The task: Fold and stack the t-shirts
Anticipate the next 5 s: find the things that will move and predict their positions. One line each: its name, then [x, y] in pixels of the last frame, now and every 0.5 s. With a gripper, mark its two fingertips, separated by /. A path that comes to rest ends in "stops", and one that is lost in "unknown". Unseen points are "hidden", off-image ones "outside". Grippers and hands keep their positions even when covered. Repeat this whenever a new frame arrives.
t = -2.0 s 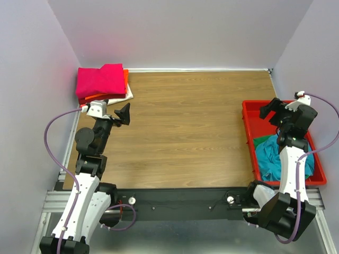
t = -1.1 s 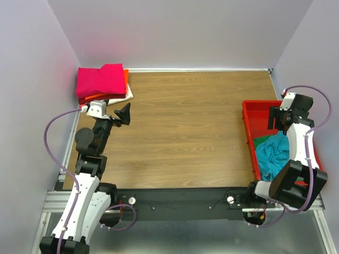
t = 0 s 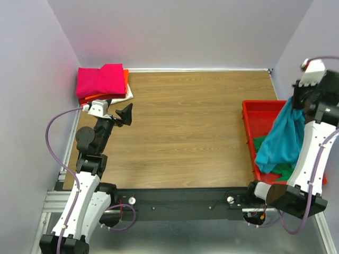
turquoise t-shirt: [283, 140] [244, 65] [183, 160] [181, 163] [181, 163] [181, 163] [185, 156] [172, 69] [188, 135] [192, 137] [192, 137]
robot's left gripper: [112, 98]/[131, 102] [110, 98]/[130, 102] [110, 98]/[130, 103] [157, 111]/[166, 122] [176, 142]/[186, 149] [148, 140]/[157, 138] [156, 143]/[156, 143] [145, 63]/[145, 63] [153, 147]/[161, 152] [160, 124]/[171, 127] [162, 103]/[171, 106]
robot's right gripper: [293, 97]/[293, 97] [272, 39]/[272, 39] [205, 110]/[212, 104] [210, 138]/[217, 126] [213, 135]/[221, 127] [196, 124]/[202, 120] [191, 124]/[191, 124] [202, 58]/[202, 58] [218, 157]/[224, 142] [210, 136]/[219, 125] [210, 109]/[218, 104]

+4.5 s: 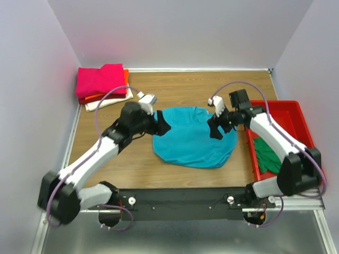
turquoise t-shirt: [192, 137] [192, 137] [192, 137] [192, 137] [191, 134] [188, 115] [183, 72] [229, 115] [236, 122] [223, 114] [224, 114]
robot's left gripper: [160, 124]/[171, 127] [162, 103]/[171, 106] [144, 113]/[154, 114] [149, 115]/[155, 115] [154, 104]/[154, 104] [147, 85]/[147, 85] [119, 40]/[119, 40] [87, 48]/[87, 48] [153, 106]/[159, 112] [183, 142]/[191, 147] [196, 140]/[204, 144]
robot's right gripper: [210, 136]/[219, 125] [210, 109]/[218, 104] [193, 107]/[201, 103] [189, 113]/[194, 110] [191, 110]/[191, 110] [194, 94]/[194, 94] [226, 55]/[226, 55] [256, 53]/[256, 53] [234, 72]/[234, 72] [236, 65]/[236, 65] [237, 66]/[237, 66]

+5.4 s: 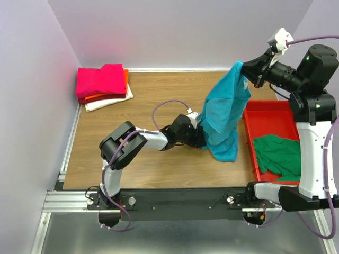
turquoise t-shirt: [224, 114] [222, 114] [198, 105] [189, 112] [196, 142] [188, 142] [183, 144] [183, 144] [183, 144] [184, 144] [188, 140]
robot's left gripper: [199, 141]/[206, 144] [195, 135]/[195, 135] [143, 88]/[143, 88] [89, 91]/[89, 91] [130, 105]/[130, 105] [137, 108]/[145, 105] [117, 91]/[129, 89] [118, 106]/[130, 106] [119, 106]/[131, 106] [123, 106]/[133, 106] [134, 117]/[138, 117]
robot's right gripper: [237, 66]/[237, 66] [236, 67]/[236, 67] [247, 56]/[247, 56] [274, 57]/[274, 57] [230, 90]/[231, 90] [220, 101]/[230, 94] [203, 131]/[203, 121] [202, 139]/[201, 131] [202, 135]/[202, 135] [204, 106]/[204, 106] [219, 92]/[219, 92]

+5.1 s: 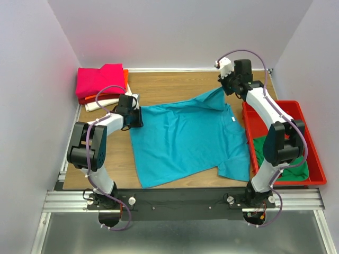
turquoise t-shirt: [189, 140] [191, 139] [191, 139] [190, 140] [190, 140] [183, 130] [183, 94] [185, 77] [193, 121] [182, 139] [178, 126]
robot's left gripper: [139, 124]/[142, 124] [137, 127]/[143, 126] [134, 105]/[141, 105] [132, 113]/[139, 112] [136, 111]/[136, 111] [127, 90]/[127, 90] [106, 71]/[106, 71] [70, 66]/[70, 66] [104, 84]/[104, 84] [126, 101]/[126, 101] [121, 93]/[121, 93]
robot's right gripper: [223, 87]/[223, 87] [226, 75]/[226, 75] [222, 82]/[222, 82] [221, 84]/[221, 84] [221, 85]/[221, 85] [219, 78]/[219, 78] [242, 32]/[242, 32] [312, 0]/[312, 0] [263, 28]/[263, 28] [208, 76]/[208, 76] [209, 74]/[209, 74]

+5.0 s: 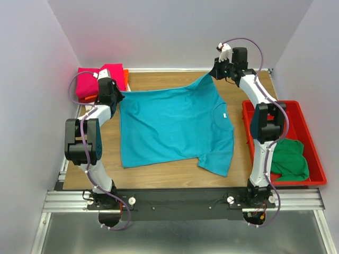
turquoise t-shirt: [177, 125] [177, 126] [176, 128] [176, 131] [176, 133] stops
robot's left gripper: [120, 93]/[120, 93] [120, 94]/[120, 94] [117, 94]/[117, 94] [117, 98]/[117, 98] [117, 102]/[117, 102] [118, 110]/[118, 110] [110, 107]/[119, 104] stops
robot's right gripper: [209, 74]/[209, 74] [213, 78]/[213, 78] [214, 83]/[214, 83] [213, 90]/[213, 90] [214, 95]/[214, 95] [216, 103]/[216, 103] [216, 117]/[222, 112] [195, 132]/[197, 125] [193, 131]/[194, 124] [195, 125]/[196, 120] [195, 118]/[195, 118]

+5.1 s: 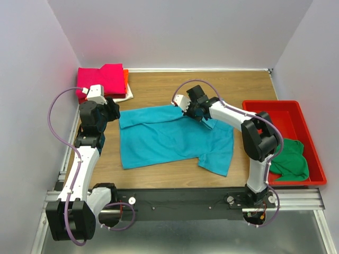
robot's left gripper: [109, 106]/[118, 105] [109, 106]/[118, 105] [110, 106]/[119, 105] [110, 107]/[119, 106] [110, 107]/[119, 106] [110, 107]/[119, 106] [110, 107]/[119, 106] [115, 110]/[124, 109] [122, 115]/[129, 114] stops
robot's right gripper: [194, 117]/[194, 117] [187, 121]/[189, 118] [193, 114]/[198, 109] [183, 122]/[186, 116] [188, 121]/[190, 117] [186, 122]/[186, 122] [178, 126]/[180, 121] [209, 103]/[214, 101] [216, 108]/[220, 108] [218, 104]/[218, 104] [222, 97]/[223, 97]

